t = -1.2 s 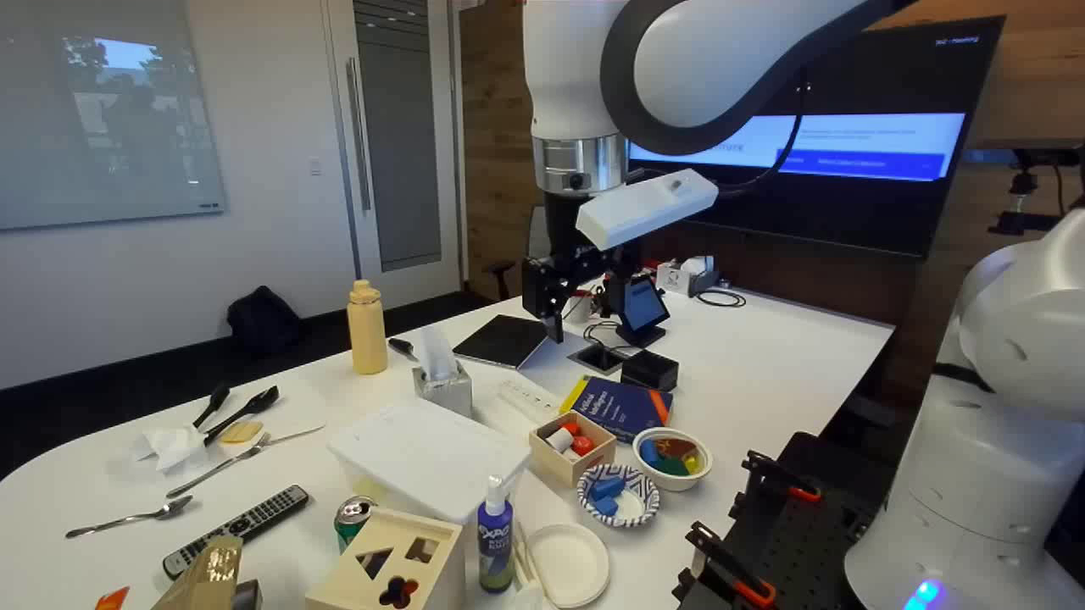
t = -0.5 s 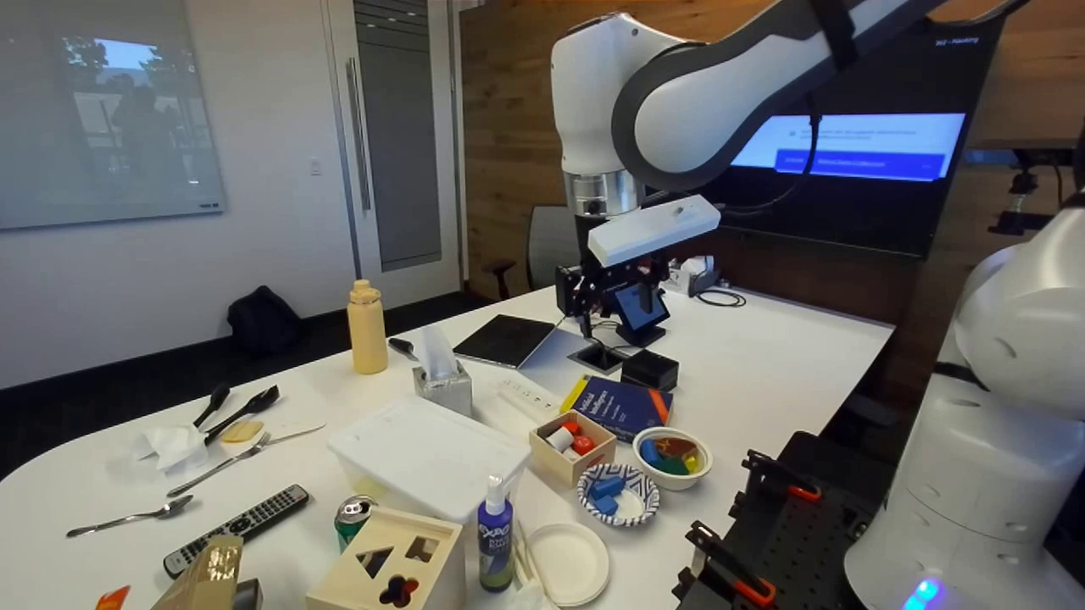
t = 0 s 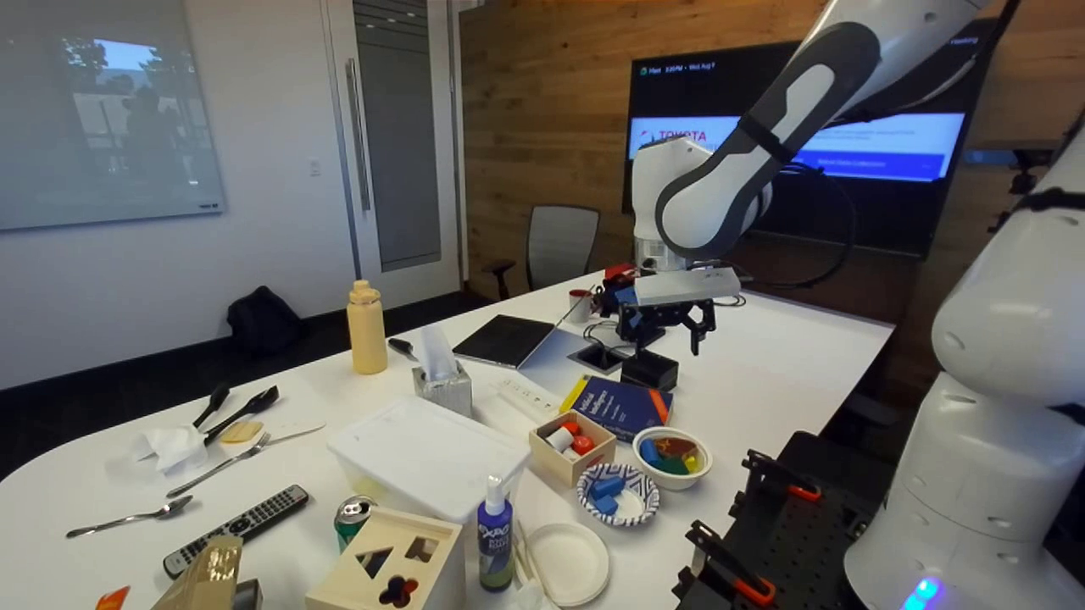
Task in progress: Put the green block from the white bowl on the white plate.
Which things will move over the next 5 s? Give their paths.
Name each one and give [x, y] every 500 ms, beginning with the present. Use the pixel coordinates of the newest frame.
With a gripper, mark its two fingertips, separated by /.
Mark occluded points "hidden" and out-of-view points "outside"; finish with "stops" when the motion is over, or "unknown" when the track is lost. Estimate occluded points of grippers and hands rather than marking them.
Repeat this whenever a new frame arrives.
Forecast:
green block: [671, 463] [671, 463] [671, 463] [671, 463] [671, 463] [678, 462] [684, 462] [684, 461] [673, 447] [656, 443] [621, 466]
gripper: [690, 352]/[639, 358] [690, 390]/[644, 392] [694, 423]/[649, 428] [700, 443]/[656, 450] [691, 449]/[649, 457] [696, 450]/[656, 459] [699, 454]/[670, 461] [695, 457]/[674, 462] [684, 438]/[663, 445] [675, 431]/[654, 439] [646, 466]/[621, 474]

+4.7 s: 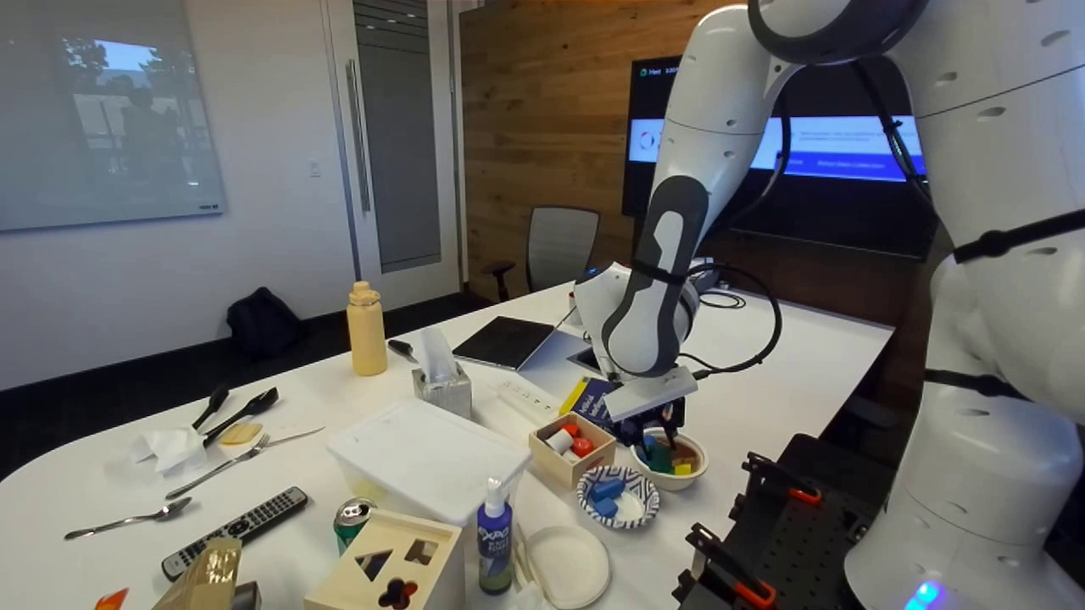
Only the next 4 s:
green block: [649, 444] [607, 476] hidden hidden hidden [566, 549] stops
gripper: [671, 444]/[648, 453] [626, 468]/[600, 475] [586, 472]/[559, 476] [599, 501]/[573, 505] [593, 515]/[568, 519] [598, 513]/[557, 520] [603, 510]/[552, 517] [614, 470]/[564, 475] [623, 404]/[572, 409]

